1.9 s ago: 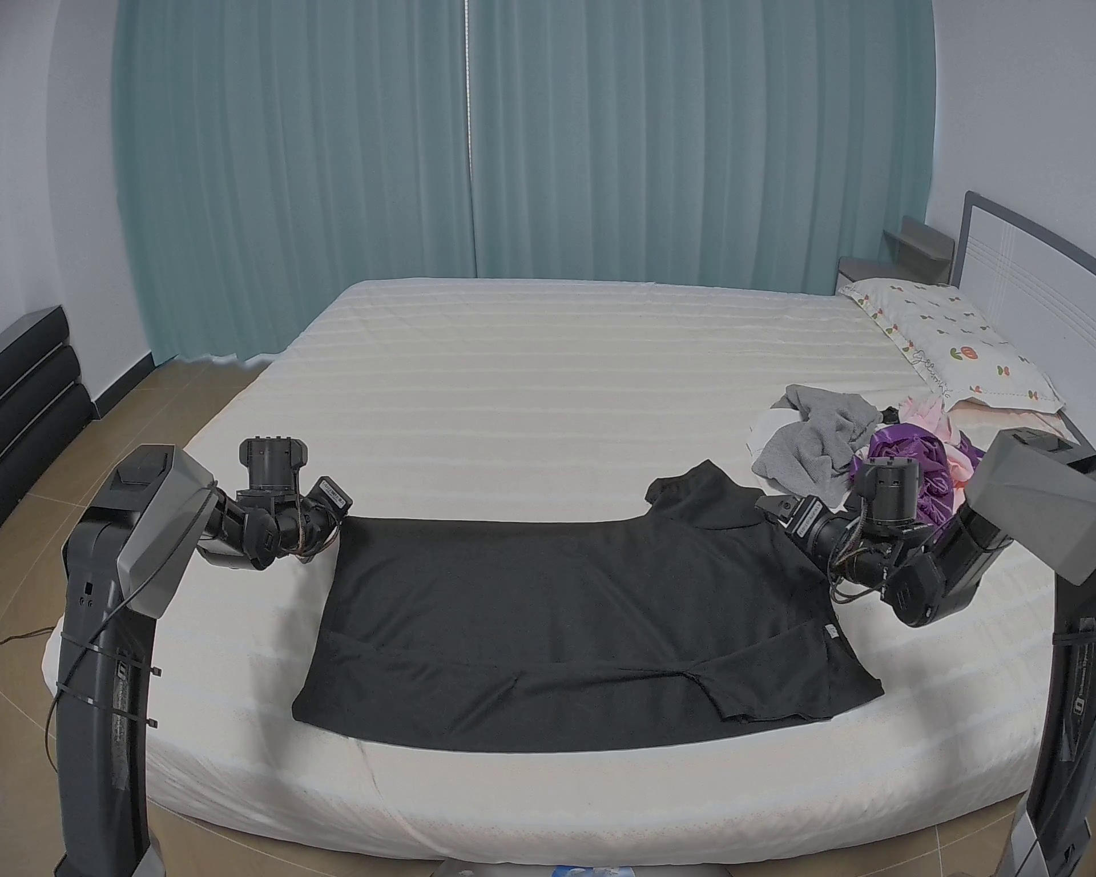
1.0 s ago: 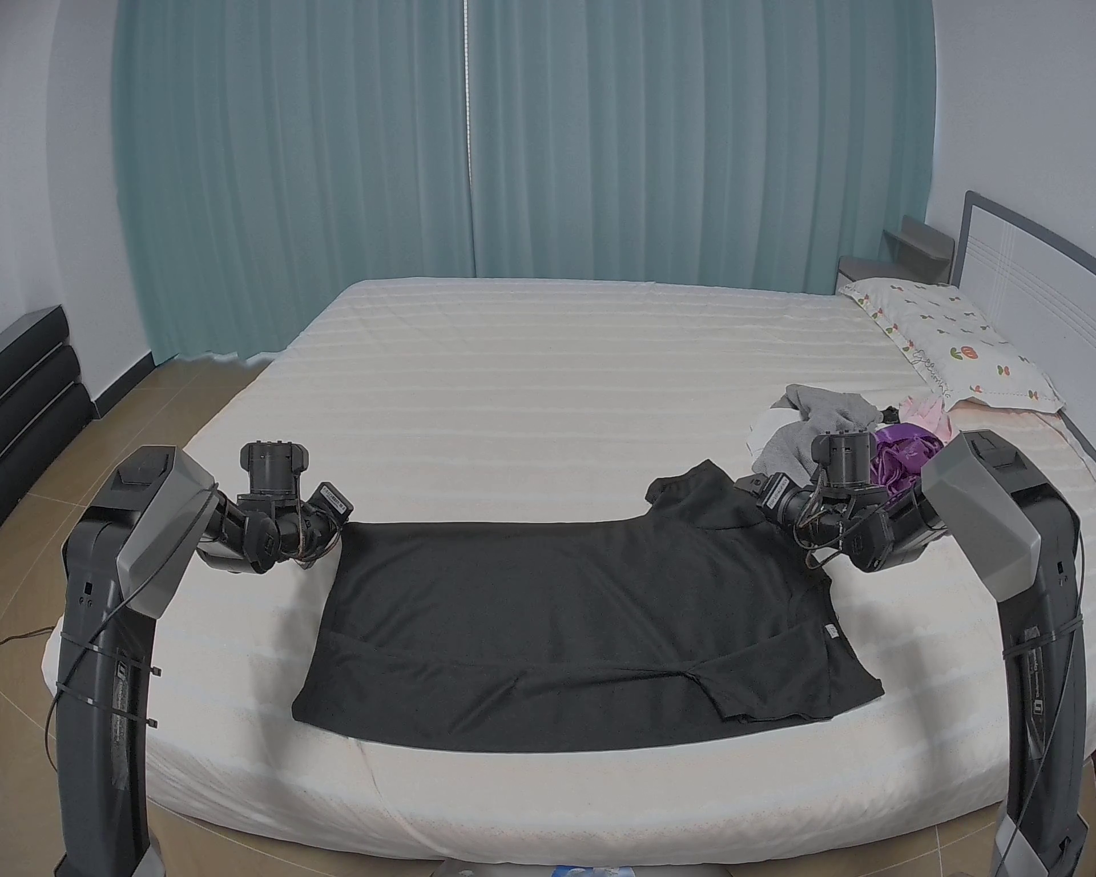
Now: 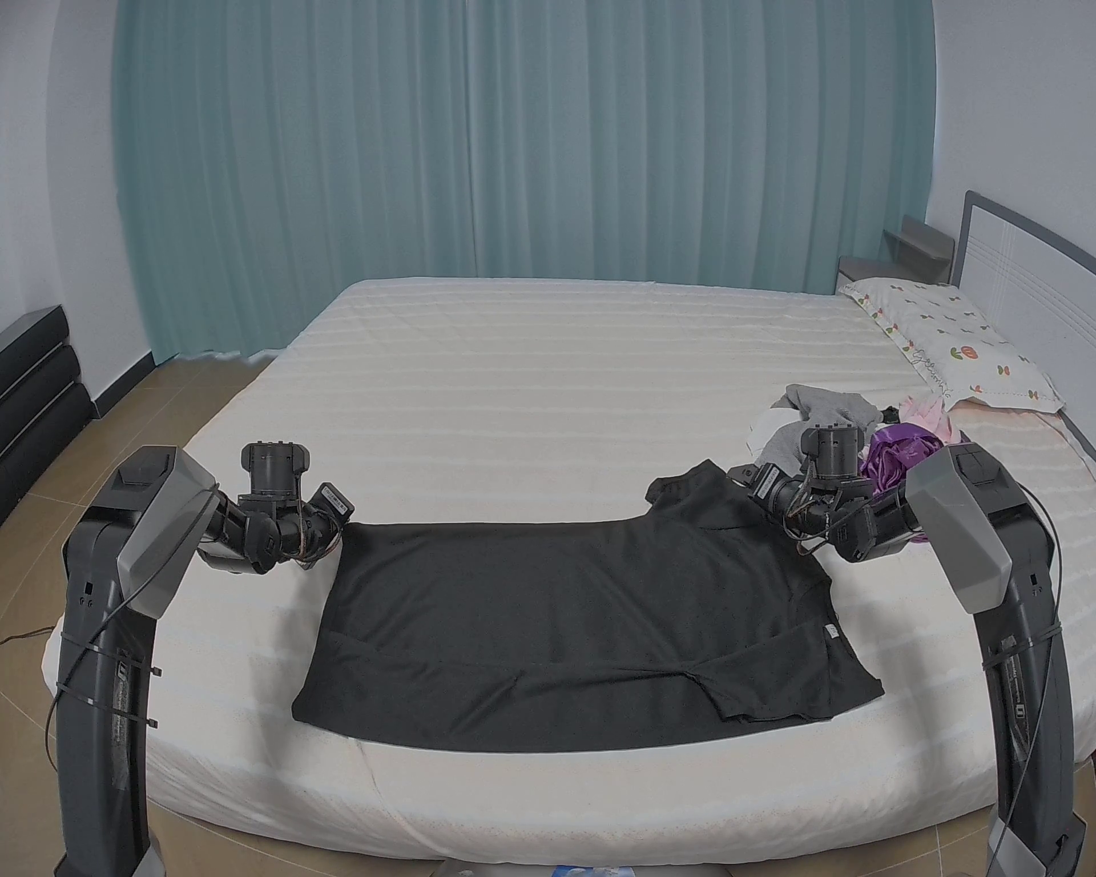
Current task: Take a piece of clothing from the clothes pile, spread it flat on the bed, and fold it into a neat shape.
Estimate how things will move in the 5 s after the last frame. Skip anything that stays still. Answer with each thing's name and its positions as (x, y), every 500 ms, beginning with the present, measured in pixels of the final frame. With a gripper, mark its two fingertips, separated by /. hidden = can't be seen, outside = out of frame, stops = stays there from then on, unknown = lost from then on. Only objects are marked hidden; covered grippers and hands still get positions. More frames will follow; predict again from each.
black T-shirt: (589, 622) (589, 622) (589, 622) (589, 622) (589, 622) (586, 618) (584, 622) (583, 629) (581, 636) (583, 648) (584, 655)
robot's left gripper: (343, 521)/(345, 518) (343, 521)/(345, 518) (342, 518)/(344, 516) (342, 519)/(344, 516) (342, 518)/(344, 516) (339, 504)/(341, 501) (328, 487)/(330, 484) (326, 495)/(328, 492) (320, 517)/(322, 514) (313, 550)/(315, 547) (306, 580)/(309, 578)
robot's right gripper: (735, 476)/(778, 512) (761, 496)/(767, 501) (770, 489)/(773, 491) (743, 472)/(785, 506) (765, 492)/(767, 494) (774, 483)/(777, 485) (790, 474)/(792, 477) (794, 491)/(796, 493) (808, 522)/(810, 524) (819, 548)/(821, 550) (830, 583)/(832, 585)

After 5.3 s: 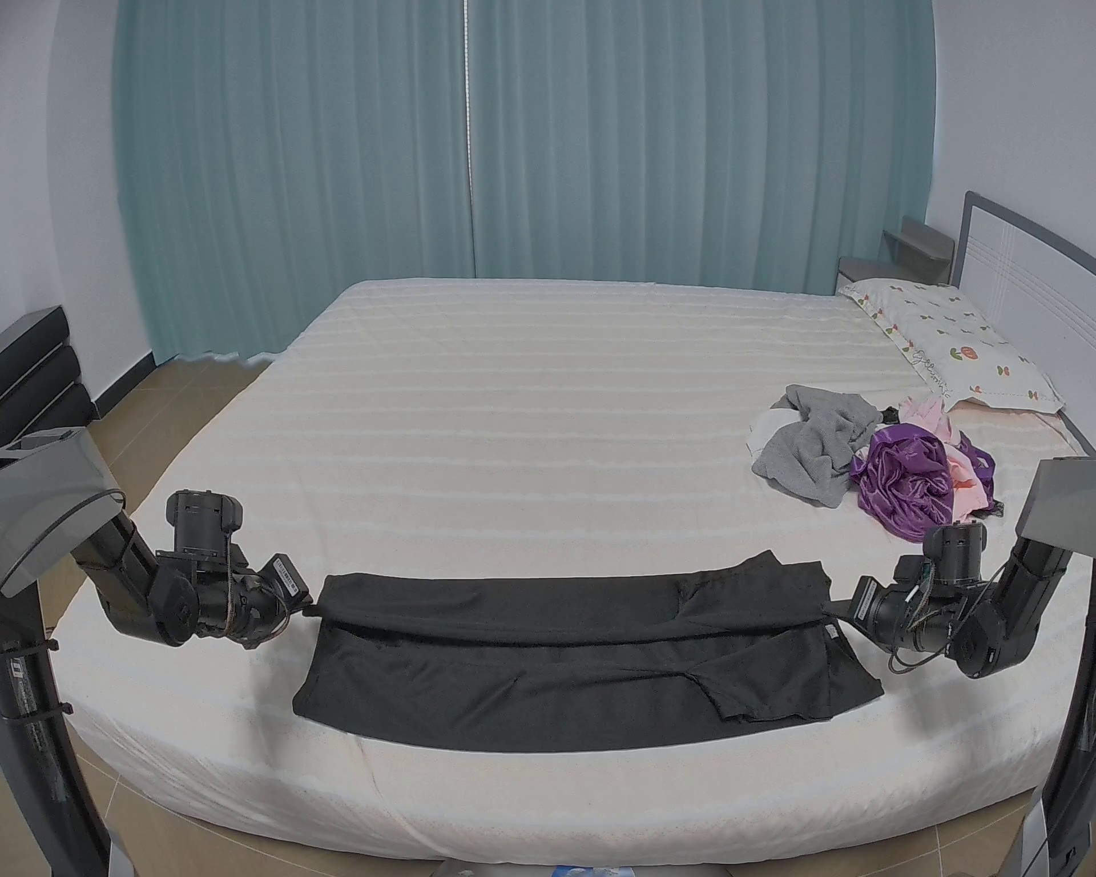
robot's left gripper: (306, 600)/(308, 597) (306, 625)/(312, 619) (286, 613)/(332, 564) (310, 577)/(351, 526) (320, 579)/(362, 529) (327, 591)/(369, 544) (331, 567)/(333, 564) (329, 570)/(332, 567) (330, 570)/(332, 568) (330, 571)/(332, 568) (324, 578)/(337, 564)
robot's right gripper: (828, 608)/(830, 610) (825, 626)/(828, 628) (810, 562)/(844, 603) (805, 543)/(830, 594) (804, 549)/(828, 599) (803, 553)/(827, 602) (804, 552)/(828, 601) (817, 532)/(841, 582) (808, 549)/(838, 591) (827, 561)/(829, 563) (818, 547)/(839, 577)

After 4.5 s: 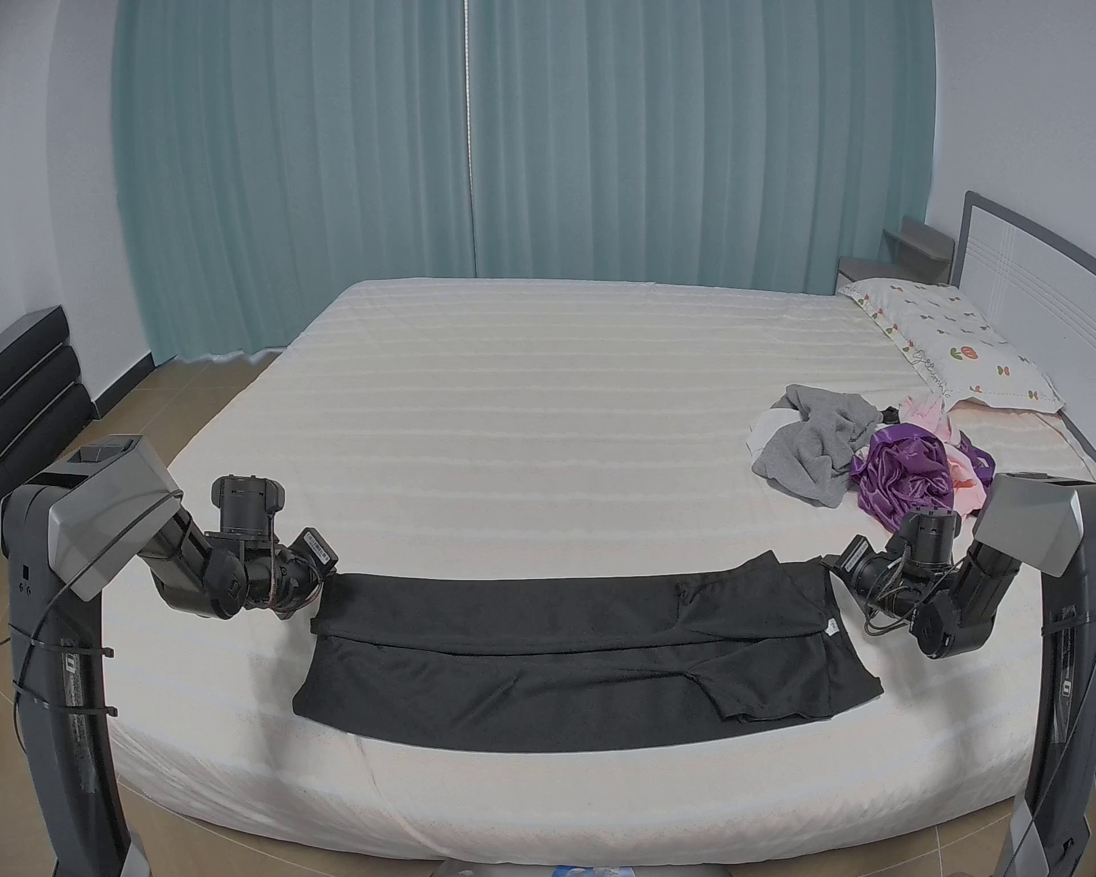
black T-shirt: (584, 658) (584, 658) (584, 658) (584, 658) (584, 658) (584, 658) (584, 658) (584, 657) (583, 651) (581, 640) (581, 634)
robot's left gripper: (330, 571)/(332, 568) (324, 578)/(337, 564) (308, 593)/(345, 539) (306, 591)/(343, 537) (306, 591)/(343, 537) (306, 592)/(343, 538) (306, 592)/(343, 538) (296, 604)/(334, 547) (290, 645)/(330, 586) (289, 663)/(331, 607) (288, 678)/(337, 627)
robot's right gripper: (827, 561)/(829, 563) (818, 547)/(839, 577) (800, 527)/(831, 571) (771, 559)/(812, 591) (793, 594)/(798, 597) (807, 609)/(809, 611) (806, 615)/(816, 622) (812, 585)/(847, 624) (837, 603)/(865, 650) (838, 618)/(864, 668) (835, 624)/(861, 673)

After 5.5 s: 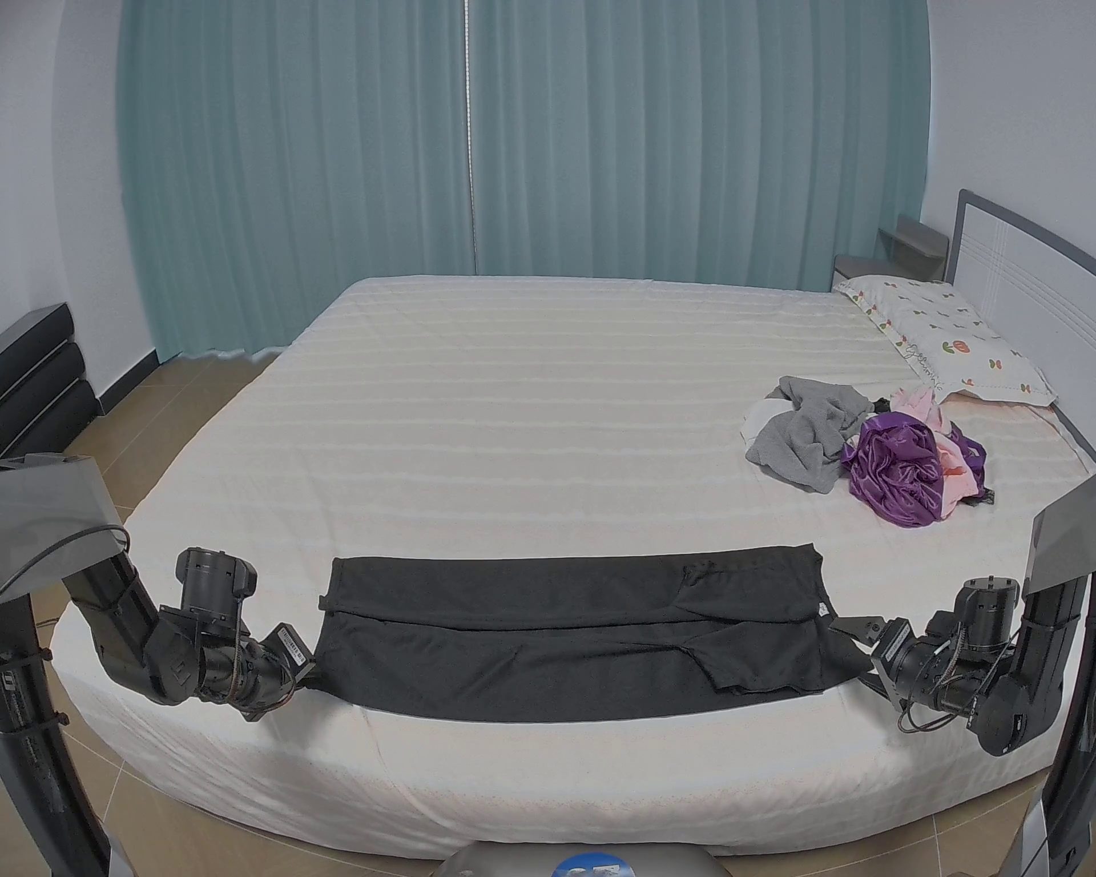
robot's left gripper: (305, 680)/(317, 668) (296, 690)/(299, 688) (272, 701)/(323, 655) (270, 627)/(317, 573) (289, 583)/(342, 543) (306, 607)/(362, 579) (320, 612)/(378, 591) (323, 618)/(381, 600) (348, 617)/(353, 615) (346, 605)/(350, 604) (348, 603)/(352, 601)

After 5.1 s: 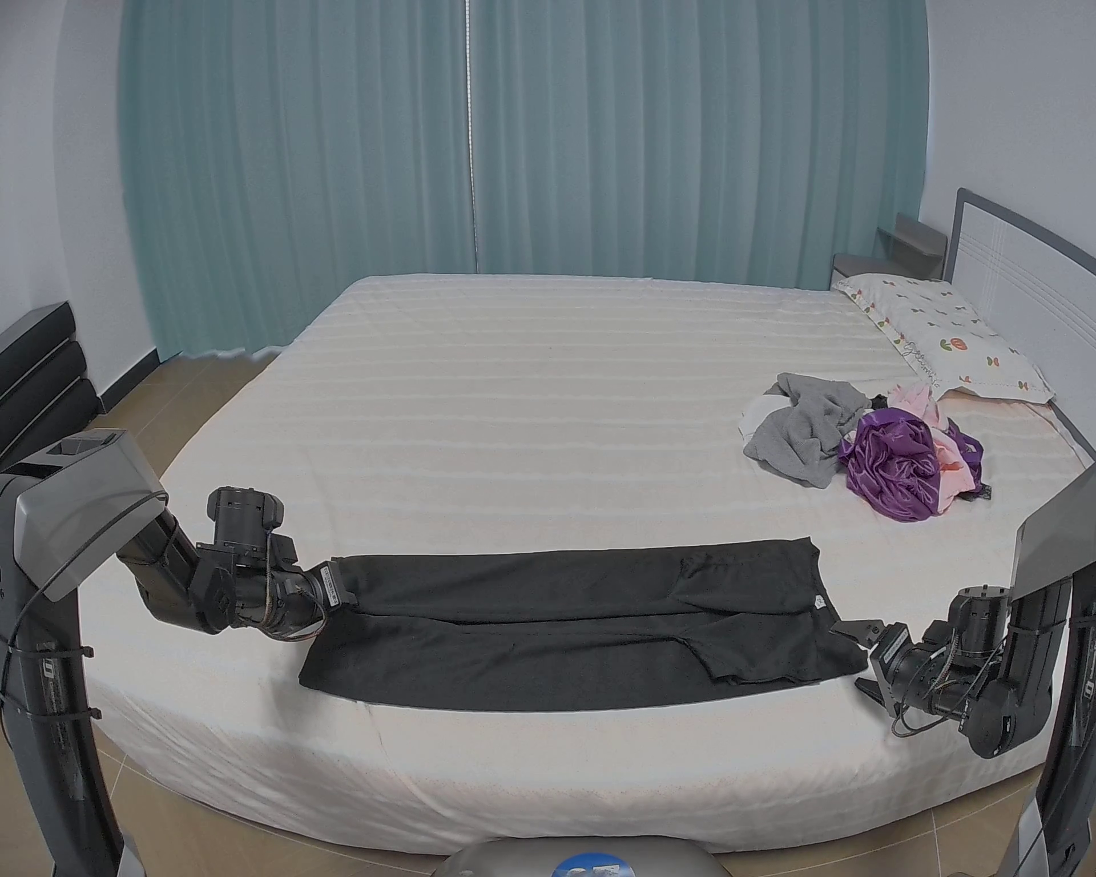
black T-shirt: (579, 627) (579, 615) (558, 615) (528, 617) (488, 618) (447, 620) (447, 627) (447, 627) (461, 627) (523, 628) (598, 627)
robot's left gripper: (349, 601)/(353, 599) (357, 572)/(362, 569) (365, 565)/(368, 561) (397, 555)/(402, 552) (464, 551)/(470, 548) (524, 571)/(530, 569) (496, 592)/(570, 561) (442, 586)/(506, 533) (387, 618)/(429, 549) (372, 633)/(409, 563) (373, 636)/(410, 566)

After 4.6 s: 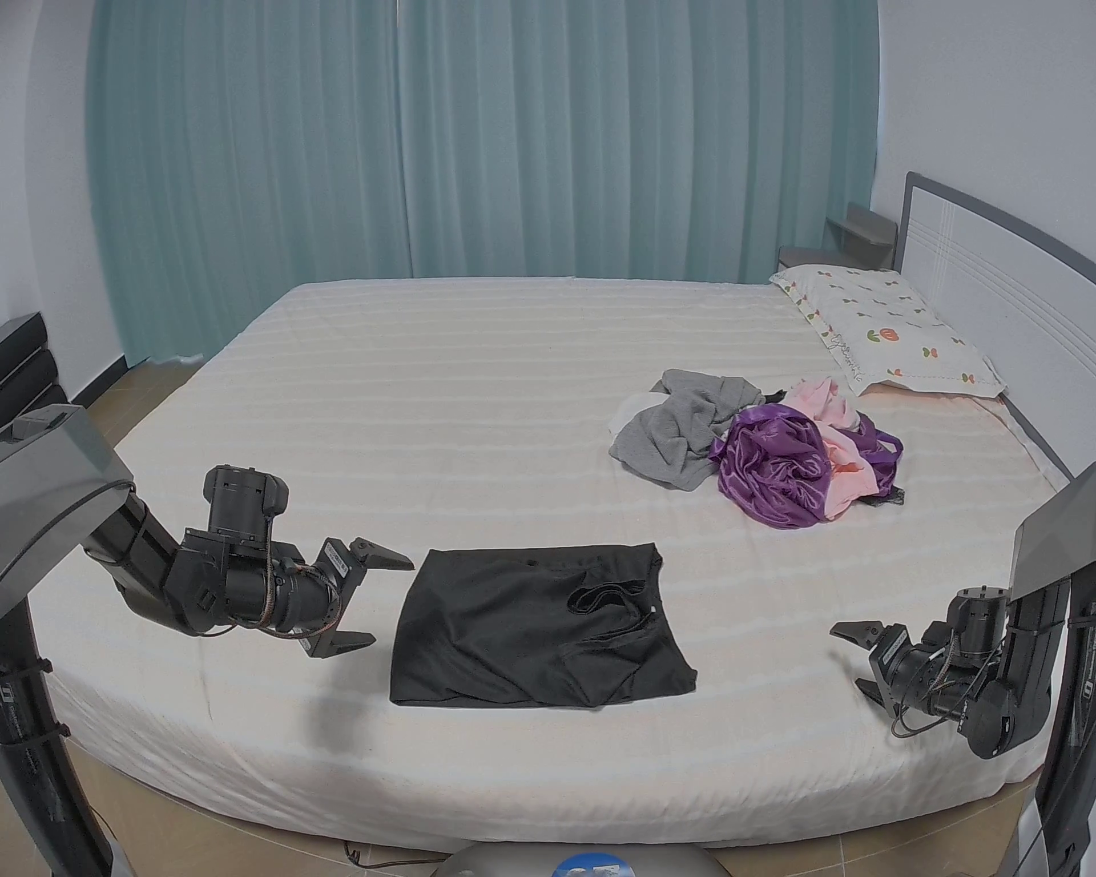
black T-shirt: (538, 629) (613, 627) (630, 630) stops
robot's right gripper: (834, 631)/(856, 683) (825, 631)/(851, 682) (757, 639)/(804, 676) (694, 655)/(758, 679) (680, 651)/(752, 667) (694, 662)/(769, 670) (751, 665)/(824, 675) (759, 647)/(830, 661) (709, 651)/(783, 667) (772, 674)/(844, 682) (760, 602)/(826, 632)

